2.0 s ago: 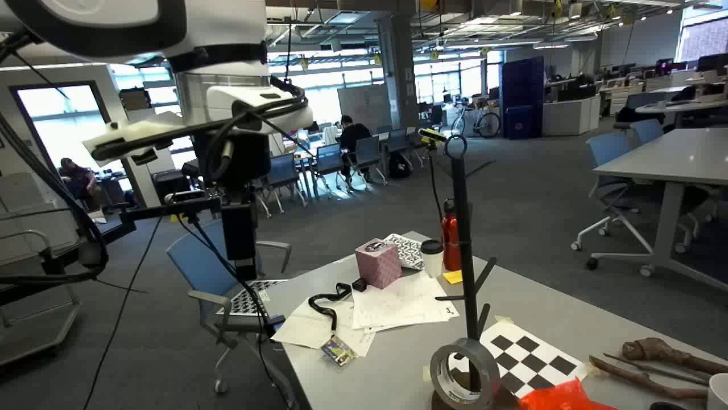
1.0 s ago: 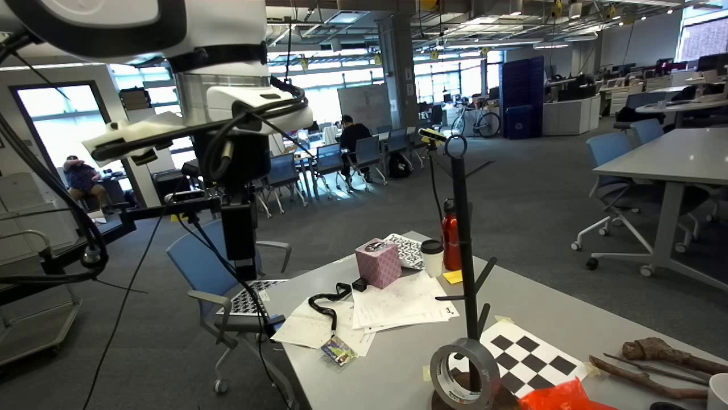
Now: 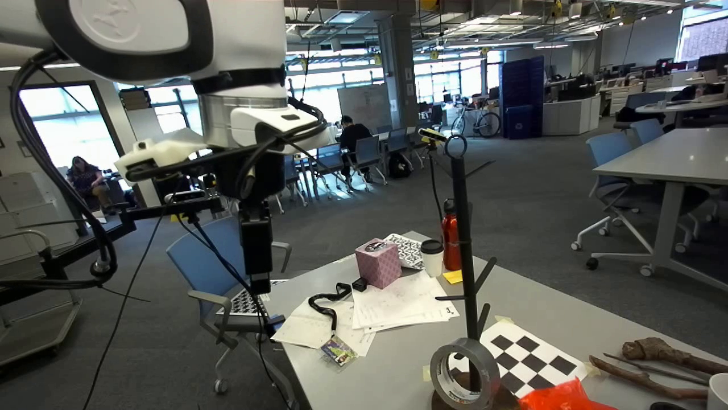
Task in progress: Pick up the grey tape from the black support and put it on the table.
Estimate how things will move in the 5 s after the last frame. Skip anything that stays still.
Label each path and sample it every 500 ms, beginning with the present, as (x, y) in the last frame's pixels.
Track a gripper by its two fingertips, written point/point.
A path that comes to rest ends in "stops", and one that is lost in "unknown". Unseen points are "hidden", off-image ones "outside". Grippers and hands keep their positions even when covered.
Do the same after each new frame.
gripper: (260, 290)/(258, 254) (298, 325)/(287, 288) (313, 369)/(300, 328) (313, 391)/(300, 346) (318, 395)/(305, 349) outside/(345, 368) outside/(374, 369) outside/(377, 370) outside/(379, 369) outside/(388, 374) outside/(390, 382)

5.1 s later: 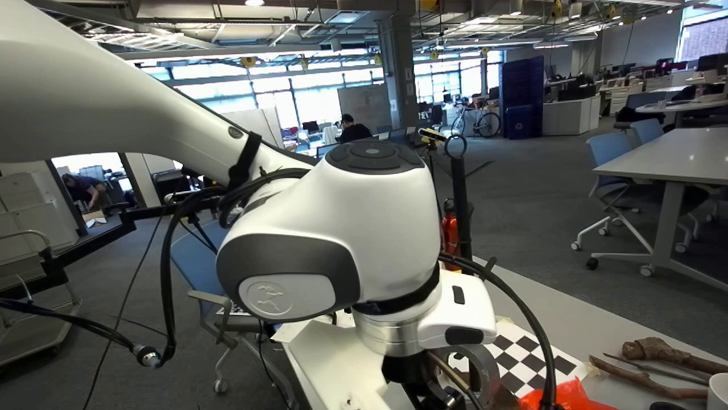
gripper: outside/(390, 382) outside/(393, 378) outside/(413, 371) outside/(432, 385) outside/(431, 384) outside/(432, 377) outside/(449, 383) outside/(454, 395) outside/(448, 390) outside/(453, 380) outside/(460, 379)

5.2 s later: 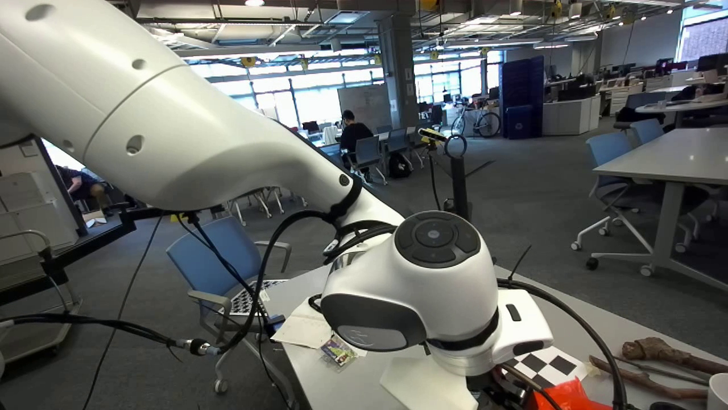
gripper: outside/(455, 378) outside/(453, 397) outside/(449, 390) outside/(450, 389) outside/(453, 382) outside/(461, 394) (495, 407)/(480, 399) (499, 401)/(488, 396) (497, 400)/(486, 395) stops

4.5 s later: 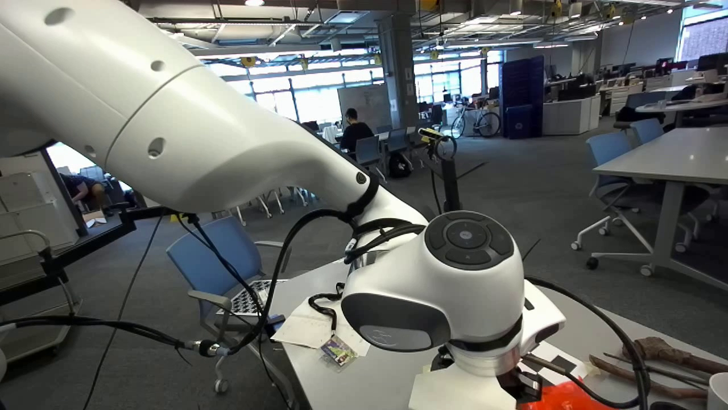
gripper: (496, 399)/(484, 395) (495, 397)/(483, 393) (495, 390)/(483, 387) (494, 388)/(482, 384) (486, 388)/(474, 385) (477, 386)/(465, 383) (472, 401)/(459, 397) outside outside outside (406, 405)/(396, 406)

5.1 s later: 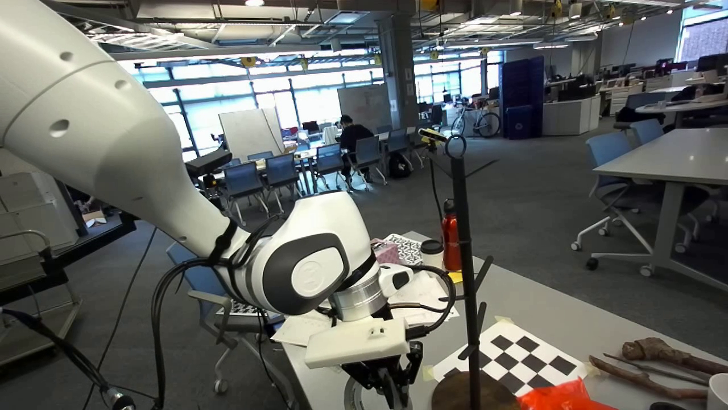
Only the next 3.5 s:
grey duct tape roll: (377, 399) (378, 392) (379, 385) (386, 384) (391, 386) stops
gripper: (405, 402)/(395, 403) (403, 387)/(394, 389) (403, 380)/(395, 382) (408, 377)/(395, 379) (424, 367)/(388, 374) (428, 346)/(387, 356) (404, 334)/(364, 342) (379, 319)/(342, 323)

